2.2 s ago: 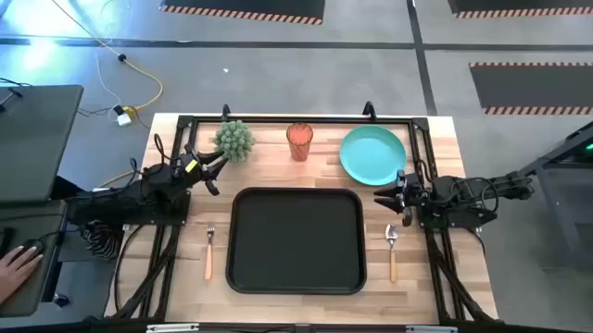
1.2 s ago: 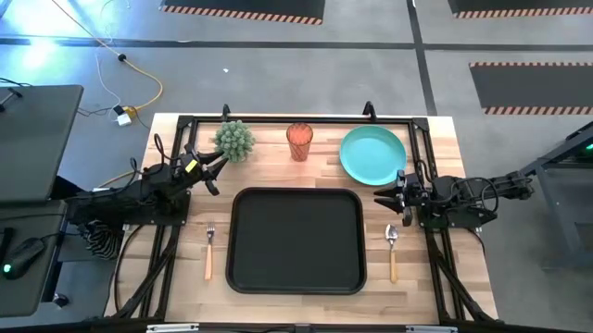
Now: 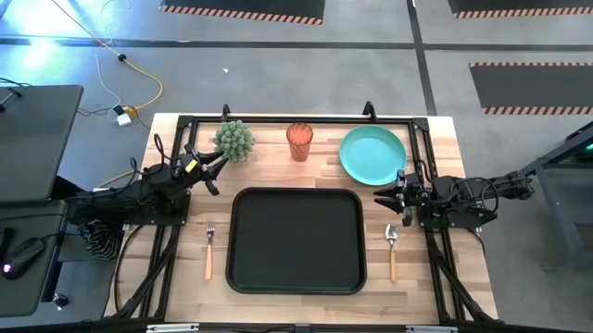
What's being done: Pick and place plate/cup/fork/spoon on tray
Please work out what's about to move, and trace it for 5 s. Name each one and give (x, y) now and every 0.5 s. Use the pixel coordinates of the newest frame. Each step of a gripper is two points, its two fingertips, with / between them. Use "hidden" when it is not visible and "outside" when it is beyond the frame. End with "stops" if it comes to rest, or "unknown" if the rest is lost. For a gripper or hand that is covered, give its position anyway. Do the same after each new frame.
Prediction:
robot's right gripper: (374, 200)/(374, 194) (374, 200)/(374, 194) (374, 200)/(373, 194) (374, 198)/(374, 192) (375, 185)/(375, 181) (409, 147)/(408, 143) (427, 120)/(432, 115) (407, 132)/(416, 127) (387, 165)/(396, 159) (365, 163)/(373, 159) (357, 170)/(365, 165)

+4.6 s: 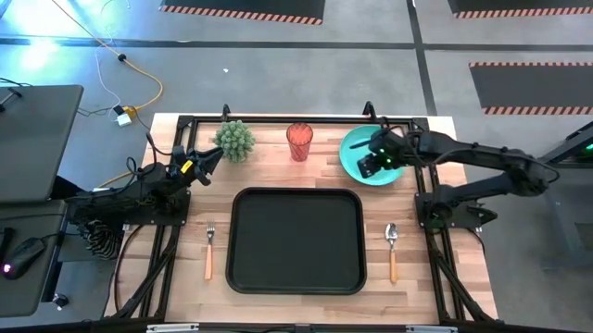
turquoise plate: (372, 155) (372, 155) (372, 155) (373, 156) (376, 158) (379, 159) (370, 152) (359, 136) (344, 132) (318, 162) (302, 195)
robot's right gripper: (364, 162)/(373, 158) (355, 172)/(363, 167) (350, 181)/(358, 175) (350, 184)/(357, 179) (354, 181)/(355, 181) (351, 175)/(351, 175) (342, 167)/(342, 167) (337, 157)/(337, 157) (329, 166)/(329, 166) (319, 199)/(319, 199) (322, 231)/(322, 231)

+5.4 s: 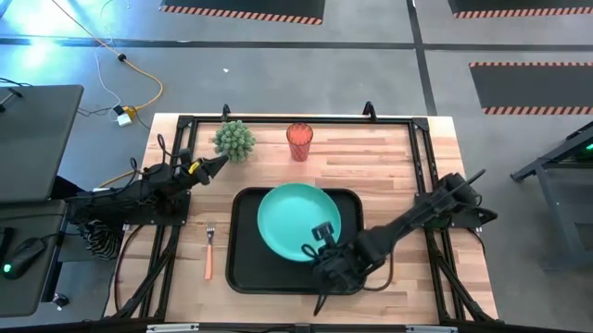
turquoise plate: (299, 222) (300, 228) (300, 233) (298, 236) stops
robot's left gripper: (228, 157)/(228, 158) (230, 161)/(230, 162) (230, 161)/(230, 162) (230, 161)/(230, 163) (230, 162)/(231, 164) (229, 165)/(229, 168) (213, 162)/(214, 165) (208, 168)/(210, 169) (206, 183)/(210, 185) (211, 186)/(216, 186) (219, 200)/(225, 201)
robot's right gripper: (318, 257)/(318, 257) (313, 262)/(313, 262) (312, 267)/(312, 267) (309, 273)/(309, 272) (309, 275)/(308, 270) (307, 266)/(307, 261) (301, 243)/(303, 239) (304, 224)/(307, 222) (324, 208)/(328, 206) (337, 199)/(341, 197) (346, 194)/(350, 191)

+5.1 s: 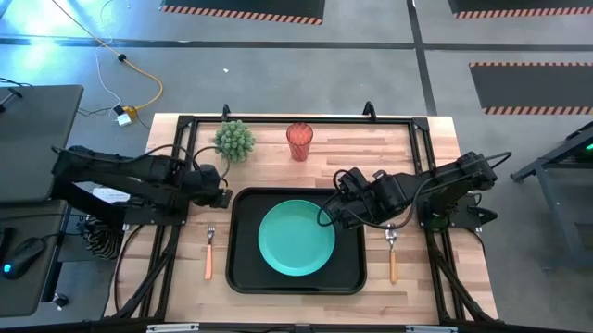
robot's left gripper: (219, 203)/(225, 204) (213, 219)/(219, 220) (203, 229)/(210, 230) (201, 236)/(208, 237) (204, 245)/(211, 246) (204, 248)/(211, 249) (209, 250)/(215, 250) (208, 248)/(214, 249) (205, 247)/(212, 247) stops

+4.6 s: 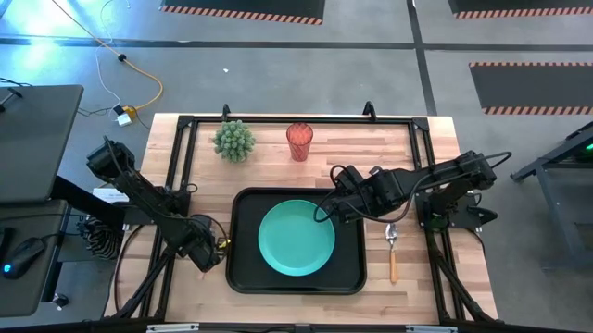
fork with orange handle: (209, 253) (208, 250) (216, 242) (228, 237) (239, 231) (244, 233) (246, 237) (247, 241) stops
robot's left gripper: (205, 245)/(207, 245) (205, 244)/(207, 244) (216, 238)/(217, 238) (235, 231)/(237, 231) (241, 227)/(243, 227) (242, 226)/(244, 226) (247, 233)/(249, 233) (246, 240)/(248, 240) stops

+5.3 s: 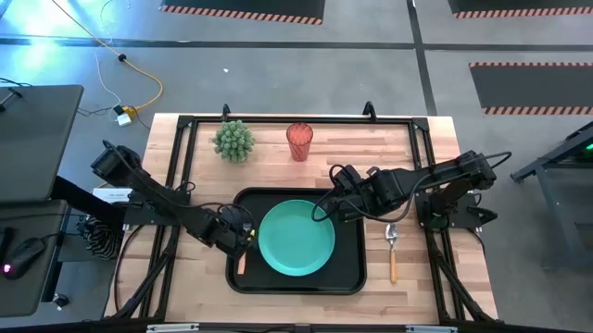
robot's left gripper: (241, 240)/(244, 241) (243, 227)/(246, 228) (242, 207)/(244, 209) (238, 187)/(239, 190) (236, 164)/(238, 168) (230, 143)/(233, 145) (225, 133)/(228, 135) stops
robot's right gripper: (340, 193)/(343, 190) (336, 195)/(340, 193) (319, 189)/(325, 186) (315, 156)/(323, 154) (310, 111)/(317, 108) (312, 99)/(318, 97) (306, 118)/(312, 115) (304, 131)/(310, 128) (308, 131)/(310, 130) (311, 128)/(311, 127) (319, 125)/(319, 125)

